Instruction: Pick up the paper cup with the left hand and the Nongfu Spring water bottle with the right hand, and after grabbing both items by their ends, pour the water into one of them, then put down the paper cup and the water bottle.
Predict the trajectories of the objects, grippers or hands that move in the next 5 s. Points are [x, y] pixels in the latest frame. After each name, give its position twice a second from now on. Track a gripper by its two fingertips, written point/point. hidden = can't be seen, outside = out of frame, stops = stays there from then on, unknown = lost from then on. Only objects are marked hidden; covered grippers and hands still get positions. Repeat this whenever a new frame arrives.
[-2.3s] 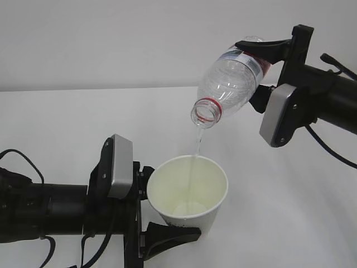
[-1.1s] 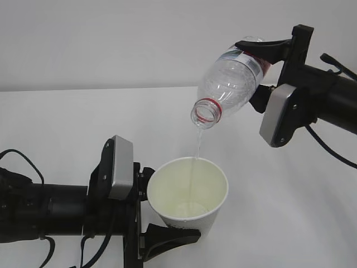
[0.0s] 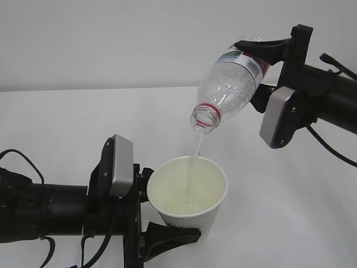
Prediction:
white paper cup: [188, 199] [188, 203] [188, 207] [189, 208] [189, 208] [189, 208] [189, 207] [189, 207] [189, 208] [189, 208] [188, 205]
clear water bottle with red label: [231, 81] [233, 76] [234, 71] [235, 69] [235, 68] [235, 68] [235, 68] [235, 68] [235, 68] [235, 68] [236, 62]
robot's left gripper: [188, 197]/[195, 232] [187, 197]/[195, 232] [189, 206]/[195, 243] stops
robot's right gripper: [233, 75]/[239, 46] [236, 65]/[243, 34] [236, 64]/[244, 33] [236, 64]/[244, 33] [236, 64]/[245, 32] [236, 63]/[245, 32] [236, 63]/[245, 32] [236, 63]/[245, 32] [236, 63]/[245, 32] [236, 63]/[245, 32] [236, 59]/[245, 27]

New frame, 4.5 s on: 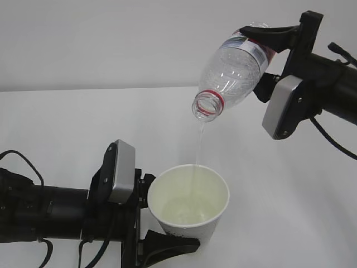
clear water bottle with red label: [235, 68] [236, 62] [237, 56] [237, 56] [237, 56] [237, 56] [237, 56] [237, 55] [237, 55] [237, 51] [239, 44]
robot's left gripper: [188, 205]/[194, 242] [188, 205]/[194, 242] [187, 200]/[195, 234] [188, 202]/[194, 238] [188, 205]/[194, 241] [188, 205]/[194, 242] [188, 205]/[194, 242] [187, 202]/[194, 237] stops
robot's right gripper: [236, 63]/[245, 32] [236, 59]/[245, 27] [238, 51]/[247, 18] [238, 50]/[247, 18] [238, 50]/[247, 18] [238, 50]/[247, 18] [238, 50]/[247, 17] [238, 50]/[247, 17] [238, 50]/[247, 17] [238, 44]/[248, 11] [239, 39]/[250, 5]

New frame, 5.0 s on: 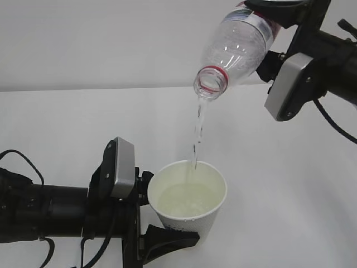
clear water bottle with red label: [239, 44] [240, 41] [241, 39] [243, 34] [246, 28] [250, 22] [256, 15] [261, 9] [265, 4] [274, 2] [285, 4]
robot's right gripper: [239, 39]/[250, 5] [238, 39]/[251, 4] [238, 39]/[251, 4] [237, 39]/[252, 3] [237, 38]/[254, 3] [240, 34]/outside [242, 31]/outside [242, 29]/outside [243, 27]/outside [250, 28]/[274, 0] [259, 34]/[286, 10]

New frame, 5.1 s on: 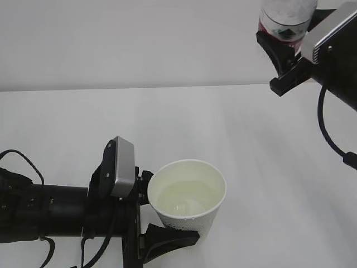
clear water bottle with red label: [288, 5] [299, 10] [314, 13] [319, 19] [324, 24] [328, 29] [329, 35] [328, 41] [325, 48] [322, 50] [314, 63]
robot's right gripper: [262, 36]/[289, 13] [273, 39]/[301, 20] [288, 37]/[317, 22] [298, 40]/[327, 28] [301, 45]/[331, 35] [304, 53]/[333, 46] [303, 61]/[331, 56] [301, 66]/[329, 61] [299, 71]/[327, 66] [297, 74]/[324, 69] [288, 87]/[314, 81]

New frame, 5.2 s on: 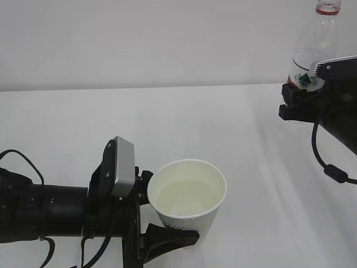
white paper cup: [187, 202] [187, 202] [187, 202] [187, 202] [187, 202] [187, 202] [187, 201] [187, 199] [186, 197] [186, 196] [183, 187]
clear water bottle with red label: [310, 68] [303, 82] [297, 91] [292, 100] [291, 98] [290, 92] [287, 97] [285, 98] stops
robot's left gripper: [186, 200]/[194, 234] [186, 200]/[194, 234] [186, 200]/[194, 234] [186, 200]/[194, 234] [186, 200]/[194, 234] [186, 200]/[194, 234] [186, 200]/[194, 234] [186, 198]/[194, 232] [186, 198]/[194, 232] [185, 195]/[194, 227] [183, 189]/[193, 219]
robot's right gripper: [286, 90]/[312, 85] [279, 104]/[303, 100] [273, 110]/[296, 106] [270, 119]/[293, 115] [270, 119]/[292, 114] [268, 109]/[291, 105] [265, 117]/[286, 112] [264, 117]/[286, 112] [262, 119]/[290, 114] [265, 116]/[294, 111] [270, 115]/[300, 110]

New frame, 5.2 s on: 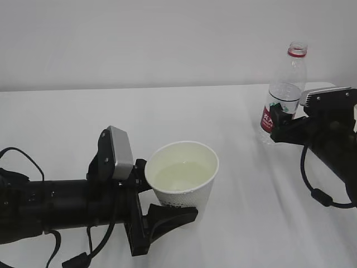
white paper cup: [182, 182] [179, 174] [176, 167] [170, 156] [162, 144] [149, 130] [141, 124] [130, 117] [114, 111] [96, 106] [76, 102]
robot's left gripper: [181, 184]/[192, 213] [178, 176]/[191, 202] [174, 170]/[189, 194] [168, 159]/[184, 181] [160, 149]/[178, 168] [145, 137]/[166, 153] [136, 131]/[158, 145] [126, 127]/[149, 138] [110, 122]/[134, 131] [94, 117]/[117, 125] [71, 113]/[95, 118]
robot's right gripper: [273, 112]/[303, 107] [279, 120]/[310, 115] [284, 127]/[316, 121] stops

